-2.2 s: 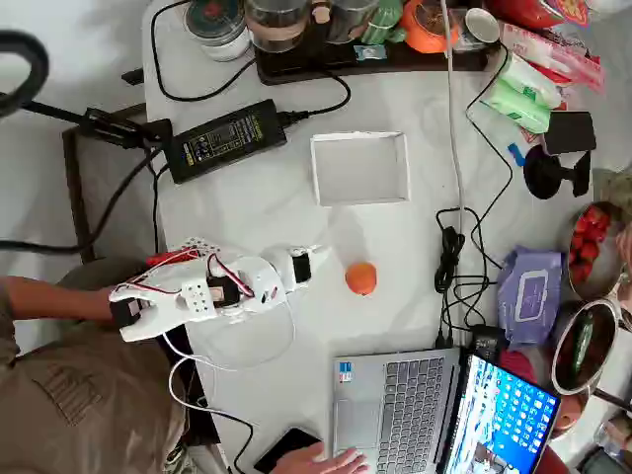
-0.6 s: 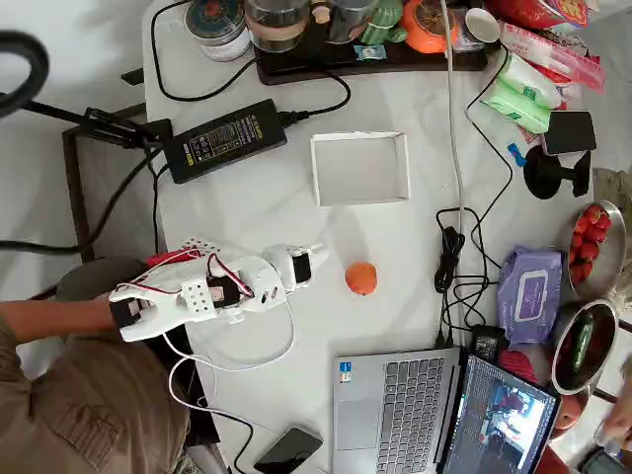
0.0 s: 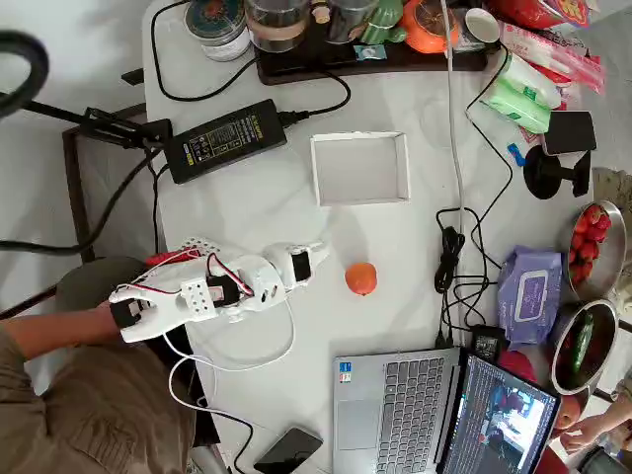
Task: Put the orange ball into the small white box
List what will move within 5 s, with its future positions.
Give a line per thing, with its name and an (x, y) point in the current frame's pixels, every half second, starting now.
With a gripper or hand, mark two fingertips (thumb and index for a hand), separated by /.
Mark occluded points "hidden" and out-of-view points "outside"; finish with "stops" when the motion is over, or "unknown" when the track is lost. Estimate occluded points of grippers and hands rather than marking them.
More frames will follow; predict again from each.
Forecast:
bystander's hand: (567, 431)/(562, 442) (563, 433)/(560, 447) (560, 435)/(556, 449) (556, 437)/(551, 449) (565, 437)/(559, 451) (583, 437)/(577, 454) outside outside outside outside outside
gripper: (323, 250)/(323, 250) (337, 252)/(337, 252) (365, 282)/(365, 282) (384, 284)/(384, 284) (347, 286)/(347, 286) (346, 296)/(346, 296) (347, 302)/(348, 302) (342, 299)/(388, 298) (327, 292)/(371, 289) (333, 289)/(375, 285) (335, 288)/(376, 284)

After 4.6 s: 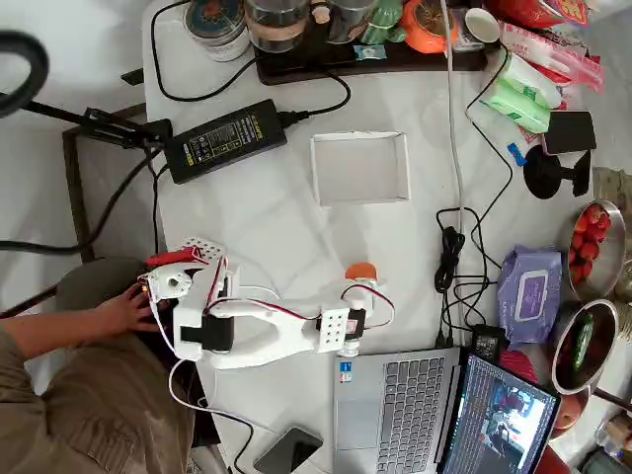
orange ball: (361, 278) (361, 278) (357, 278) (385, 276) (368, 217) (348, 177) (347, 174) (347, 170) stops
gripper: (333, 288)/(375, 285) (335, 287)/(369, 284) (339, 287)/(356, 285) (369, 287)/(388, 285) (356, 234)/(375, 224) (339, 201)/(355, 186) (349, 191)/(364, 177) (349, 191)/(363, 177) (345, 189)/(375, 161) (344, 187)/(374, 157) (376, 225)/(420, 206)

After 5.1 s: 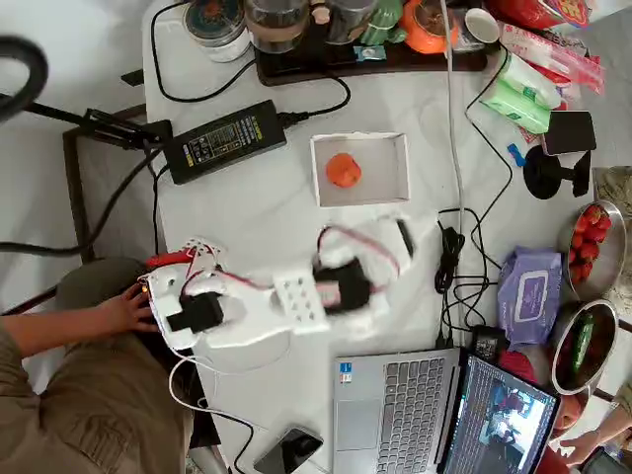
bystander's hand: (562, 443)/(564, 461) (594, 397)/(594, 411) outside outside outside outside outside (596, 240)/(586, 271) (613, 253)/(608, 283) outside outside
gripper: (379, 235)/(424, 217) (372, 286)/(424, 286) (341, 301)/(393, 308) (296, 299)/(339, 305) (321, 280)/(360, 283) (318, 270)/(354, 270) (318, 270)/(320, 270) (305, 268)/(305, 268) stops

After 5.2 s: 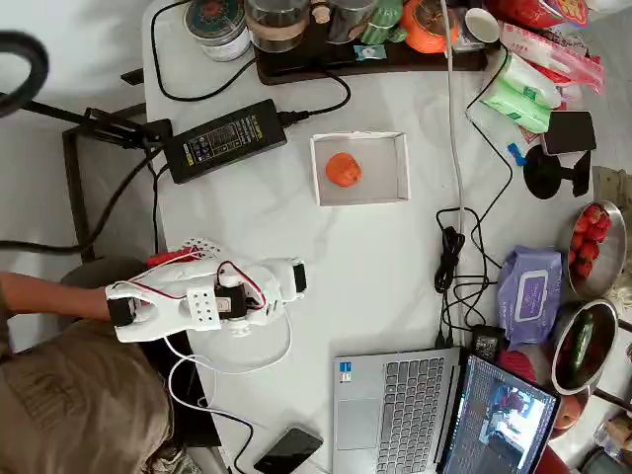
hand on the left: (151, 322)/(166, 308) (151, 322)/(166, 308) (151, 321)/(166, 307) (151, 320)/(166, 306) (151, 320)/(166, 306) (151, 320)/(166, 306) (151, 320)/(166, 306) (151, 320)/(166, 306) (151, 320)/(166, 306) (145, 315)/(159, 300) (128, 303)/(143, 286)
hand on the right: outside outside (306, 456)/(330, 461) (334, 431)/(362, 428) (334, 428)/(365, 427) (334, 427)/(366, 428) (336, 428)/(366, 430) (337, 431)/(364, 432) (340, 433)/(363, 435) (343, 435)/(364, 436) outside
bystander's hand: outside outside outside outside outside outside outside (607, 374)/(606, 389) (621, 331)/(620, 344) (623, 327)/(623, 341) outside

